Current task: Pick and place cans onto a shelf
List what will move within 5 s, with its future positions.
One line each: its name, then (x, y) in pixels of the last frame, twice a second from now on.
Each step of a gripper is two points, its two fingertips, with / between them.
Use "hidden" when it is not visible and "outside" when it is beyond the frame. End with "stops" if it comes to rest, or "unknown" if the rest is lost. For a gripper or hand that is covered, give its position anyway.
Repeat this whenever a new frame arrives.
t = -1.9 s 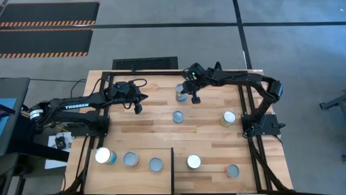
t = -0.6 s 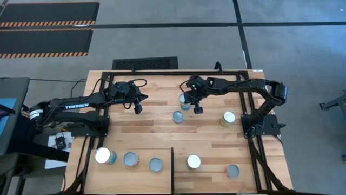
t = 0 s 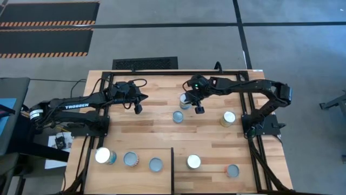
robot's left gripper: (148, 96)/(148, 96) (150, 97)/(150, 97) (145, 102)/(145, 102) (134, 130)/(134, 130) (133, 147)/(133, 147) (123, 158)/(123, 158) (116, 159)/(116, 159) (115, 157)/(115, 157) (133, 155)/(133, 155) (129, 158)/(129, 158) (131, 156)/(131, 156)
robot's right gripper: (185, 104)/(184, 101) (192, 99)/(192, 99) (193, 101)/(193, 100) (192, 105)/(192, 105) (192, 113)/(192, 113) (192, 117)/(192, 116) stops

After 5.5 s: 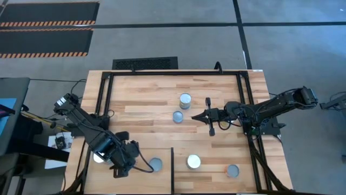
short orange can: (156, 165) (156, 165) (156, 165) (156, 165) (156, 165) hidden hidden hidden hidden (143, 159) (143, 159)
robot's left gripper: (128, 158)/(128, 158) (125, 155)/(125, 155) (122, 153)/(122, 153) (133, 152)/(133, 152) (156, 160)/(156, 160) (152, 160)/(152, 160) (143, 156)/(143, 156) (143, 155)/(143, 155) (142, 153)/(142, 153) (149, 146)/(149, 146) (154, 121)/(154, 121)

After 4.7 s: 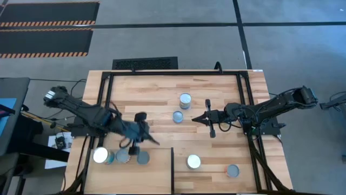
tall blue-labelled can: (185, 101) (185, 101) (185, 101) (181, 100) (181, 101) (171, 118) (162, 151) (162, 153) (162, 155) stops
robot's left gripper: (152, 138)/(152, 138) (153, 116)/(153, 116) (148, 110)/(148, 110) (148, 111)/(148, 111) (144, 107)/(144, 107) (138, 103)/(138, 103) stops
robot's right gripper: (192, 120)/(192, 120) (191, 110)/(191, 110) (187, 103)/(188, 99) (185, 104)/(184, 100) (181, 104)/(181, 104) (173, 120)/(173, 120) (165, 154)/(165, 154) (164, 157)/(164, 157) (165, 159)/(164, 157) (165, 160)/(164, 157) (162, 162)/(162, 160)

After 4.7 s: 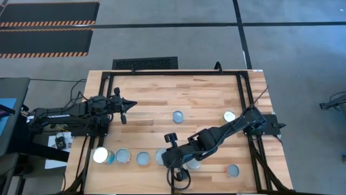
tall yellow can: (228, 119) (228, 119) (228, 119) (228, 119) hidden hidden hidden hidden hidden hidden (179, 179)
robot's right gripper: (164, 161)/(164, 159) (162, 161)/(161, 160) (173, 149)/(173, 149) (186, 132)/(186, 132) (210, 122)/(210, 121) (226, 126)/(228, 122) (226, 122)/(229, 118) (222, 122)/(222, 122) (209, 135)/(209, 135) (201, 165)/(201, 165) (186, 181)/(186, 181)

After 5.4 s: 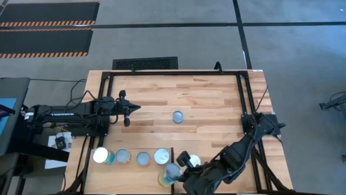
tall blue-labelled can: (162, 157) (162, 157) (162, 157) (162, 154) (161, 150) stops
tall yellow can: (169, 175) (168, 177) (165, 177) (163, 174) (162, 172) (162, 170) stops
robot's right gripper: (178, 179)/(178, 179) (177, 180)/(177, 180) (174, 180)/(174, 180) (170, 177)/(170, 177) (170, 176)/(169, 176) (169, 176)/(167, 174) (168, 179)/(166, 175) (176, 164)/(175, 164) (176, 157)/(176, 157) (180, 137)/(180, 137) (182, 123)/(182, 123)

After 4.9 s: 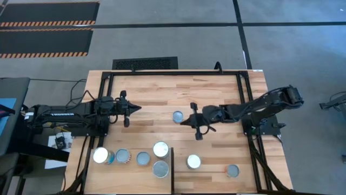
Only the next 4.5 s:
short blue can: (178, 117) (178, 117) (178, 117) (178, 117) (178, 117) (177, 115) (172, 108) (161, 108) (149, 119) (143, 155)
robot's left gripper: (142, 108)/(142, 108) (145, 109)/(145, 109) (150, 110)/(150, 110) (163, 110)/(163, 110) (176, 119)/(176, 119) (176, 117)/(175, 119) (173, 115)/(173, 115) (160, 103)/(160, 103) (146, 122)/(146, 122) (133, 164)/(133, 164)
robot's right gripper: (180, 124)/(180, 124) (187, 114)/(187, 114) (188, 111)/(188, 111) (186, 111)/(186, 111) (186, 108)/(186, 107) (186, 107)/(186, 107) (188, 106)/(188, 106) (193, 103)/(193, 103) stops

